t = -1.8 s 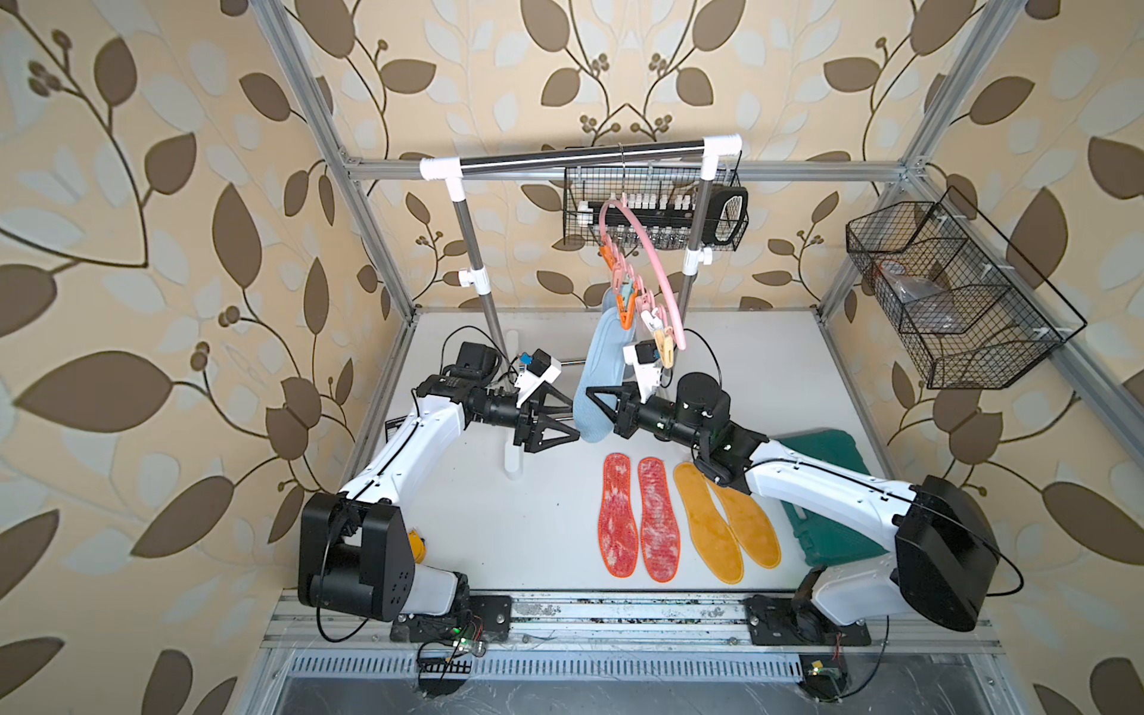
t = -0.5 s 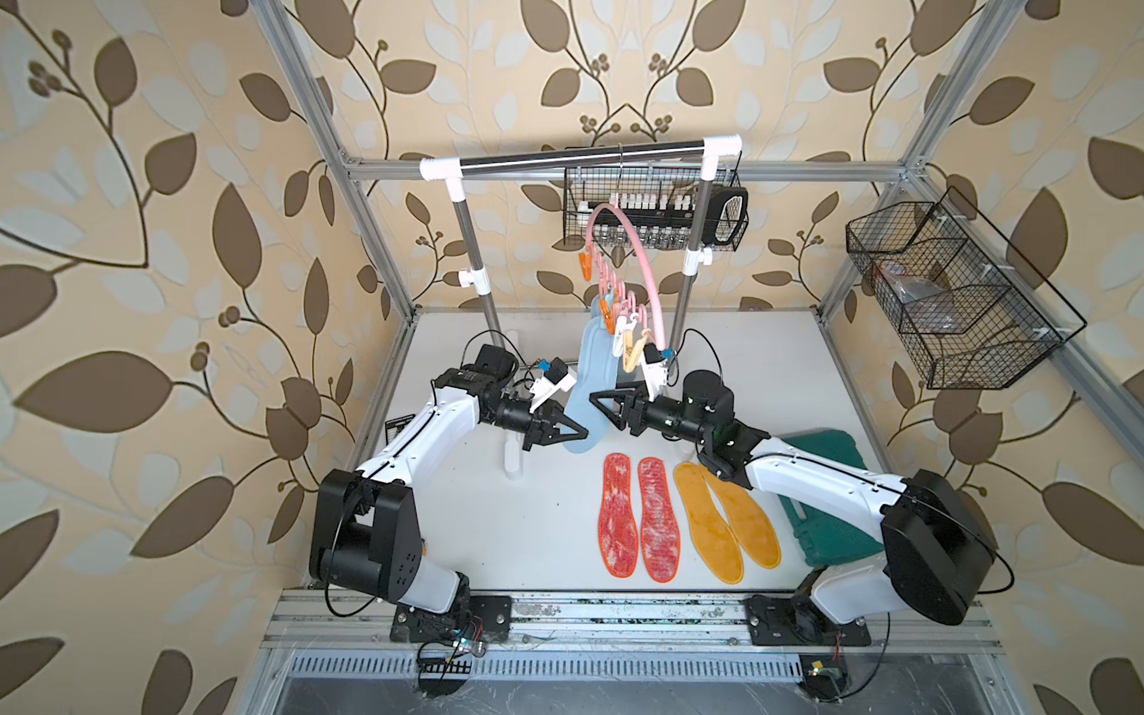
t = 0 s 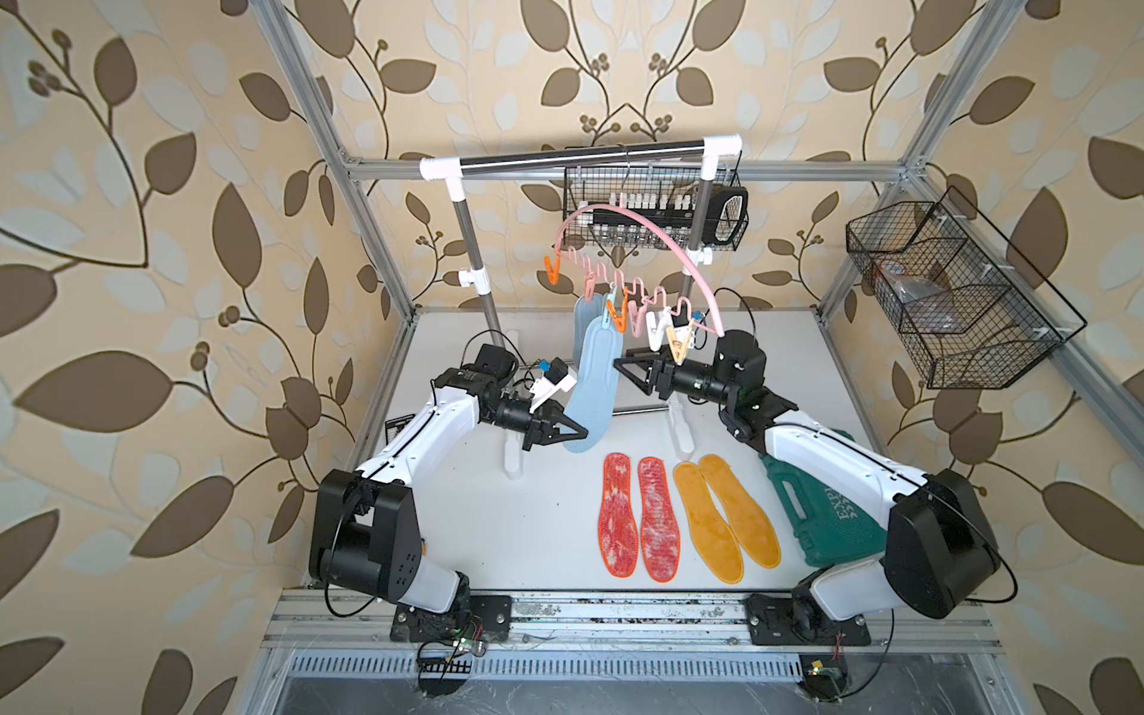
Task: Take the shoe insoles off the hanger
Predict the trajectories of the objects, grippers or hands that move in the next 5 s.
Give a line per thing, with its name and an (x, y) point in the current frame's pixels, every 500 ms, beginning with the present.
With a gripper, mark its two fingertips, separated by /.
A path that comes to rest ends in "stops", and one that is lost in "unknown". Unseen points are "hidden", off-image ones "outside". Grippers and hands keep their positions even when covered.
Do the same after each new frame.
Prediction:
light blue insole: (594, 384) (595, 384) (588, 381) (582, 379) (577, 377) (577, 377) (578, 381) (578, 403) (570, 427) (563, 451) (560, 458)
light blue insole: (590, 336) (576, 334) (573, 333) (572, 331) (579, 327) (577, 328) (577, 330) (582, 324) (588, 317) (594, 311) (582, 313)
pink clip hanger: (635, 277) (633, 270) (630, 270) (627, 270) (626, 272) (626, 271) (626, 270) (627, 267) (626, 263) stops
robot's left gripper: (587, 433)/(587, 435) (587, 433)/(587, 435) (584, 430)/(584, 432) (569, 422)/(570, 424) (567, 421)/(568, 423) (567, 421)/(568, 423) (567, 423)/(568, 424) (558, 438)/(559, 439) (542, 466)/(543, 468) (534, 485)/(535, 486) (531, 488)/(532, 490)
robot's right gripper: (616, 363)/(626, 355) (623, 325)/(632, 323) (615, 310)/(618, 306) (613, 310)/(611, 305) (594, 309)/(591, 303) (589, 301)/(587, 297) (586, 298)/(585, 296) (590, 295)/(589, 294) (590, 311)/(591, 310) (597, 342)/(602, 344) (615, 374)/(624, 377)

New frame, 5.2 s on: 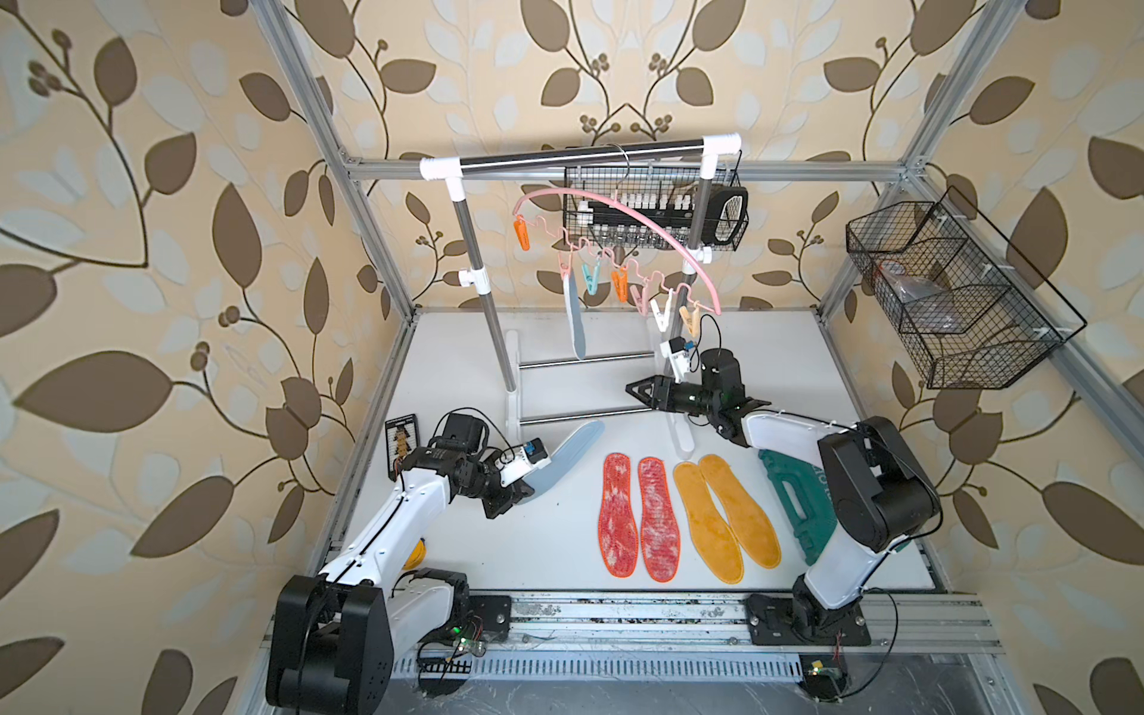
light blue insole: (560, 459) (563, 468) (566, 476) (568, 483) (567, 483) (568, 485) (575, 506) stops
robot's left gripper: (531, 490)/(531, 492) (530, 490)/(531, 492) (533, 501)/(533, 503) (533, 509)/(533, 512) (535, 506)/(535, 508) (536, 485)/(541, 514) (515, 443)/(530, 469) (479, 430)/(509, 451) (460, 433)/(497, 451) stops
robot's right gripper: (628, 388)/(639, 391) (656, 424)/(669, 422) (635, 488)/(643, 459) (608, 487)/(615, 445) (587, 486)/(591, 455) (590, 477)/(590, 474) (591, 492)/(591, 490) (585, 490)/(585, 488) (580, 470)/(580, 468) stops

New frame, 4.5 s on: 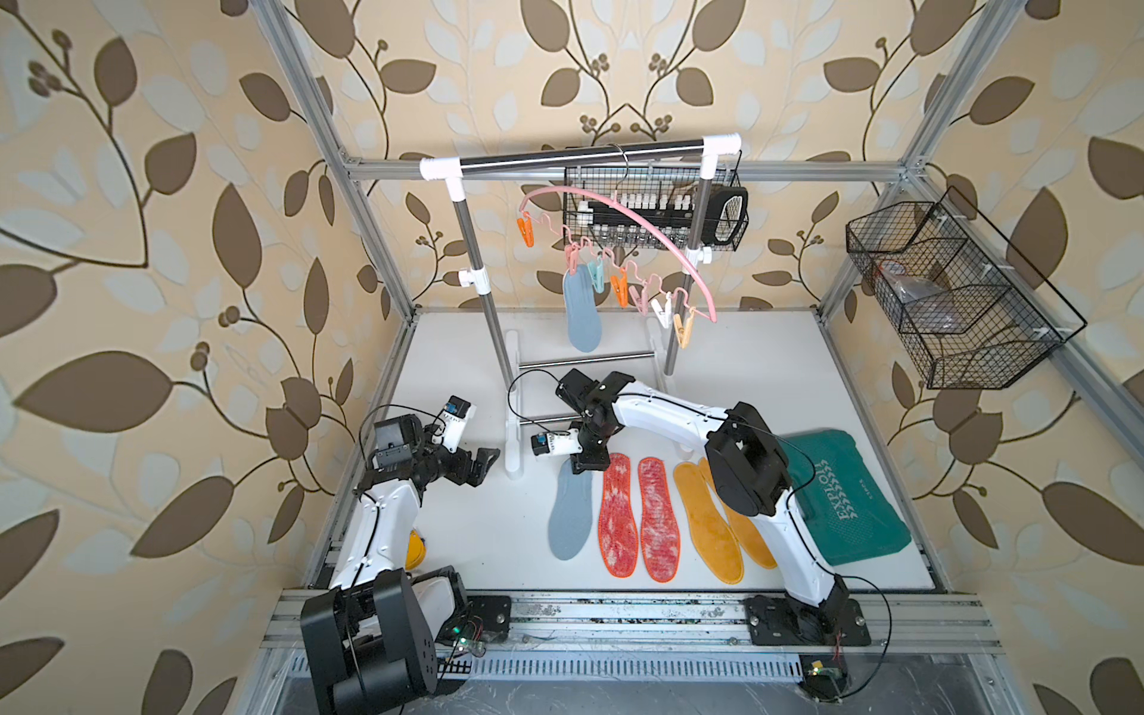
robot's left gripper: (461, 434)/(497, 452) (461, 434)/(497, 453) (461, 434)/(497, 453) (461, 435)/(497, 454) (461, 435)/(497, 454) (462, 436)/(497, 455) (462, 437)/(498, 456) (462, 437)/(498, 456) (467, 435)/(501, 456) (467, 434)/(502, 455) (482, 407)/(512, 438)
robot's right gripper: (575, 472)/(575, 471) (579, 474)/(578, 464) (583, 476)/(583, 470) (587, 482)/(587, 480) (586, 481)/(584, 468) (586, 483)/(587, 443) (584, 480)/(587, 436) (597, 519)/(596, 469) (633, 496)/(651, 448) (689, 443)/(728, 417) (704, 447)/(746, 428)

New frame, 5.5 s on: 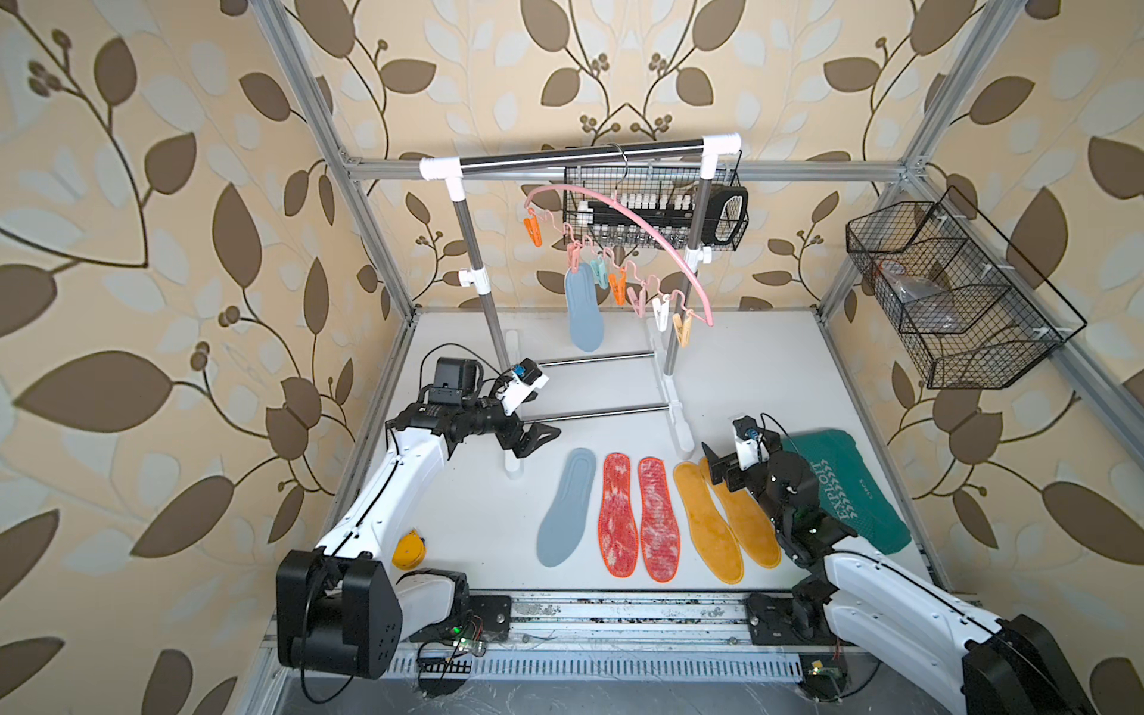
light blue insole: (584, 307) (583, 307) (580, 306) (585, 302) (590, 306) (589, 322) (579, 337) (565, 350) (552, 363) stops
pink clip hanger: (618, 256) (618, 255) (616, 253) (611, 249) (610, 252) (610, 256) (606, 258) (599, 261) stops
robot's left gripper: (537, 396)/(559, 432) (553, 361)/(576, 391) (565, 330)/(588, 353) (576, 332)/(589, 343) (587, 340)/(587, 341) (582, 356)/(583, 357) (569, 378)/(570, 379) (544, 389)/(544, 390) (537, 405)/(538, 406) stops
robot's right gripper: (704, 445)/(747, 427) (714, 449)/(759, 434) (717, 462)/(761, 447) (716, 453)/(760, 438) (706, 443)/(748, 427) (684, 420)/(721, 395) (685, 371)/(711, 356) (681, 368)/(699, 353) (667, 344)/(679, 333) (630, 316)/(639, 306) (606, 301)/(614, 291)

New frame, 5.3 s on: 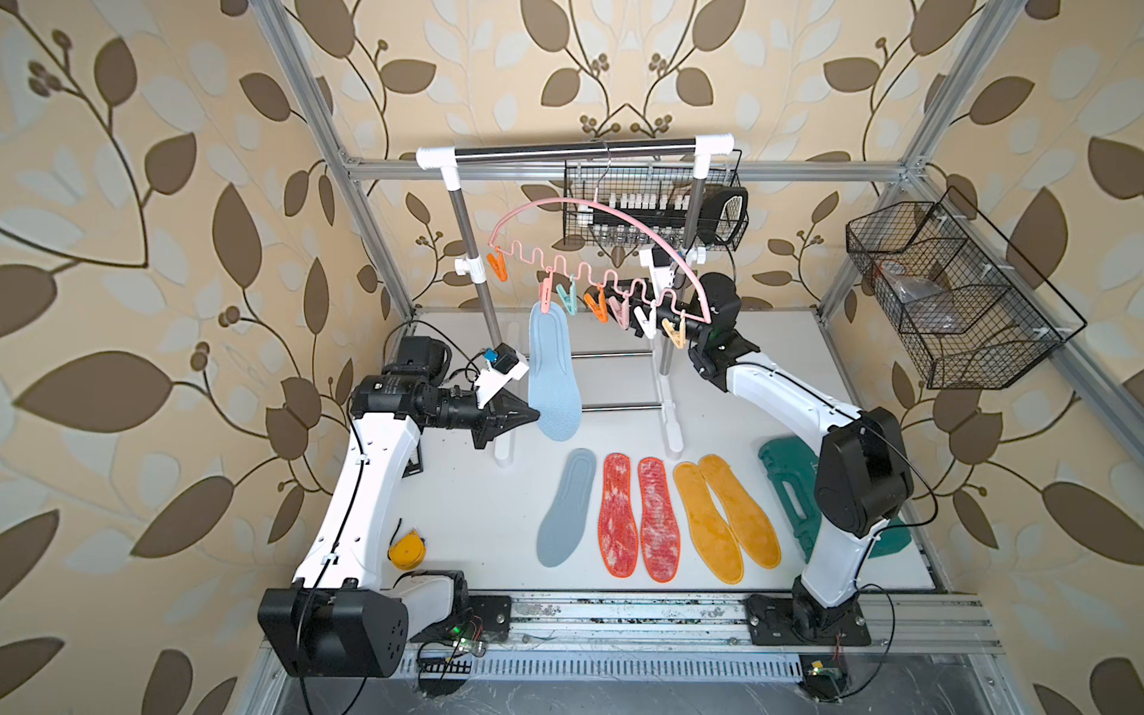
robot's right gripper: (595, 295)/(603, 286) (574, 294)/(581, 285) (564, 294)/(571, 286) (555, 291)/(559, 284) (554, 297)/(556, 291) (554, 297)/(555, 291) (550, 295)/(551, 290) (545, 293)/(546, 290) (544, 288)/(544, 286) (540, 289)/(538, 288) (538, 292)/(536, 291)

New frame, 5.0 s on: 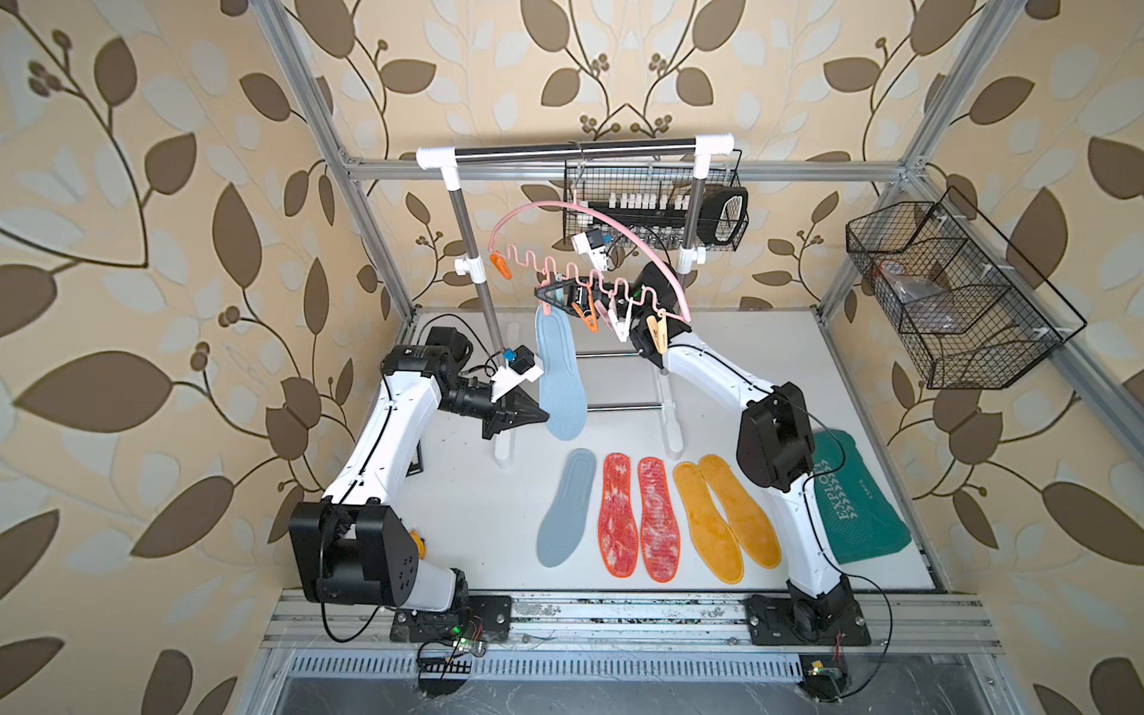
light blue insole: (560, 372) (560, 373) (561, 400) (563, 427) (560, 443) (552, 465) (540, 486) (529, 495) stops
pink clip hanger: (592, 270) (588, 265) (592, 268) (583, 265) (576, 263) (586, 261) stops
robot's left gripper: (548, 416)/(548, 417) (546, 419)/(546, 421) (542, 442)/(542, 443) (537, 462)/(537, 463) (535, 481)/(535, 483) (524, 499)/(524, 501) (507, 517)/(508, 518) (500, 523)/(500, 524) (496, 520)/(502, 527) (493, 501)/(505, 516) (497, 490)/(515, 514)
robot's right gripper: (538, 292)/(536, 291) (539, 287)/(537, 287) (538, 295)/(538, 294) (541, 311)/(543, 309) (554, 342)/(560, 343) (572, 372)/(579, 371) (597, 403)/(610, 397) (633, 413)/(653, 404) (655, 418)/(679, 407) (662, 428)/(698, 411) (706, 419)/(752, 409)

